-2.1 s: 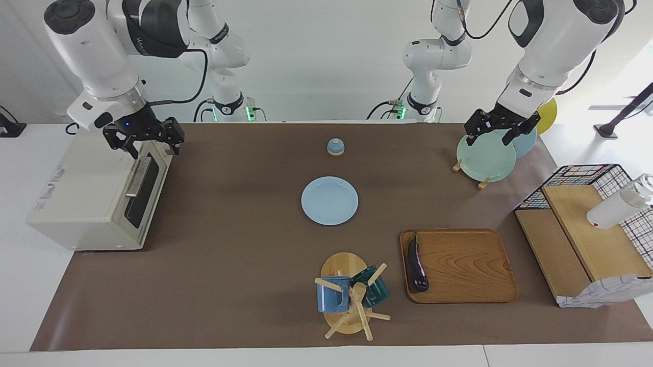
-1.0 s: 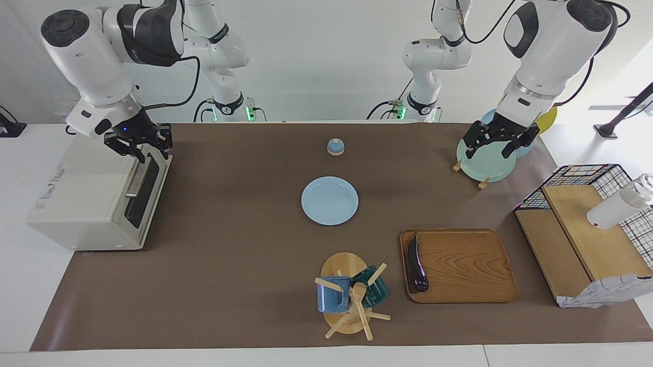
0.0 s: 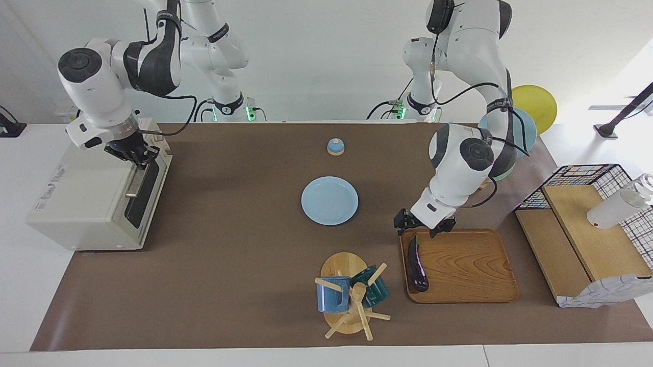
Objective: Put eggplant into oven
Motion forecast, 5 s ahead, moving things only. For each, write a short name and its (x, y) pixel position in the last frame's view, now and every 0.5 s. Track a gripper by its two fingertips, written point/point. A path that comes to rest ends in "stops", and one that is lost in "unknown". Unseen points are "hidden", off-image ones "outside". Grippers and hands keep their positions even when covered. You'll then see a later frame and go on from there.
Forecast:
dark purple eggplant: (417, 266) (417, 266) (417, 266) (419, 267) (421, 268) (424, 267) (414, 235) (365, 195) (332, 193) (331, 197) (331, 199)
oven door with glass window: (145, 193) (145, 193) (145, 193) (145, 193) (147, 193) (156, 194) (166, 198) (173, 201) (175, 203) stops
robot's left gripper: (403, 235)/(432, 237) (402, 252)/(431, 254) (402, 256)/(432, 258) (412, 259)/(437, 261) (415, 261)/(434, 262) (417, 261)/(427, 262) (415, 225)/(426, 225) (343, 183)/(353, 183) (323, 192)/(333, 193) (323, 196)/(332, 197) (320, 195)/(344, 196)
robot's right gripper: (142, 168)/(142, 168) (136, 169)/(136, 169) (136, 170)/(137, 170) (137, 171)/(137, 171) (146, 172)/(146, 172) (170, 178)/(170, 178) (195, 192)/(195, 192) (203, 199)/(203, 199) (206, 202)/(206, 202) (209, 207)/(209, 207) (227, 208)/(227, 208)

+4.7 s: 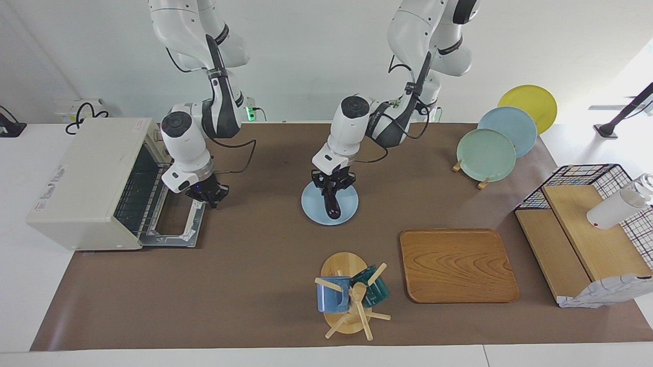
dark purple eggplant: (331, 198) (332, 200) (332, 200) (331, 200) (330, 201) (330, 201) (330, 201) (330, 201) (327, 200) (311, 198) (262, 203)
light blue plate: (330, 201) (330, 201) (330, 201) (330, 201) (330, 201) (330, 201) (330, 201) (330, 201) (327, 200) (316, 198) (272, 200)
robot's left gripper: (322, 196)/(333, 197) (331, 193)/(359, 194) (433, 183)/(463, 182) (471, 148)/(503, 146) (472, 135)/(507, 135) (466, 142)/(500, 142) stops
robot's right gripper: (215, 207)/(215, 207) (225, 207)/(230, 207) (241, 199)/(269, 194) (306, 185)/(336, 183) (345, 191)/(372, 188) (344, 199)/(364, 196) (345, 200)/(361, 198) (344, 200)/(359, 198) (348, 200)/(354, 199) (345, 194)/(346, 194) (306, 196)/(307, 196)

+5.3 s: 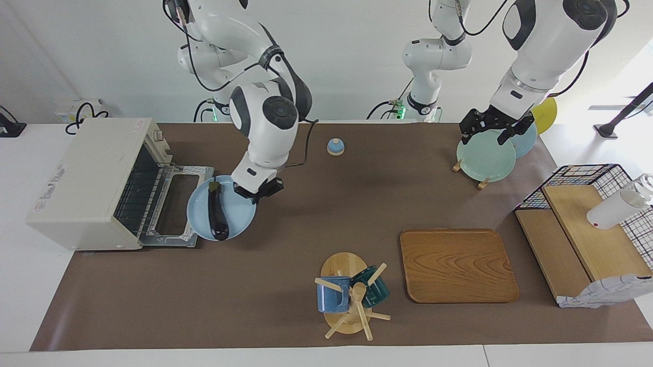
dark purple eggplant: (216, 213) (174, 210) (148, 205) (126, 201) (136, 197) (143, 193) (141, 193) (143, 192) (146, 191) (145, 191) (134, 192)
light blue plate: (221, 208) (185, 203) (161, 198) (140, 193) (142, 191) (146, 190) (146, 190) (146, 190) (146, 190) (146, 190) (138, 188)
robot's right gripper: (253, 202)/(254, 202) (216, 198)/(217, 198) (190, 184)/(191, 184) (166, 185)/(167, 185) (166, 185)/(170, 184) (168, 185)/(180, 184) (209, 198)/(209, 198) (214, 210)/(215, 210) (213, 209)/(213, 209) (208, 208)/(208, 208) (200, 201)/(201, 201)

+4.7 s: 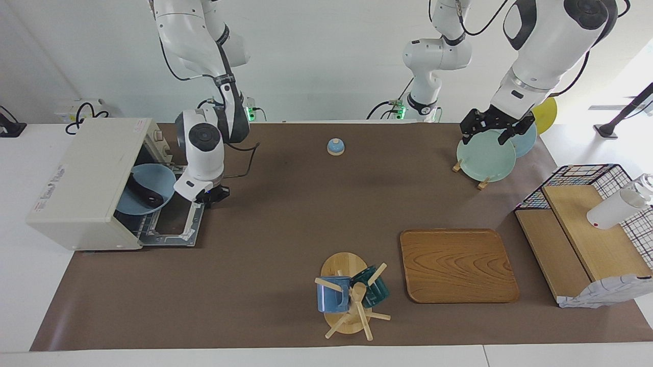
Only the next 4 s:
dark purple eggplant: (144, 192) (130, 193) (116, 197) hidden hidden hidden hidden hidden hidden
light blue plate: (146, 190) (134, 187) (121, 187) stops
oven door with glass window: (177, 205) (166, 198) (150, 193) stops
robot's right gripper: (208, 207)/(208, 207) (192, 196)/(192, 196) (154, 182)/(154, 182) (141, 176)/(141, 176) (156, 173)/(160, 173) (153, 174)/(178, 172) (144, 170)/(179, 167) (141, 165)/(177, 162) (130, 150)/(166, 148)

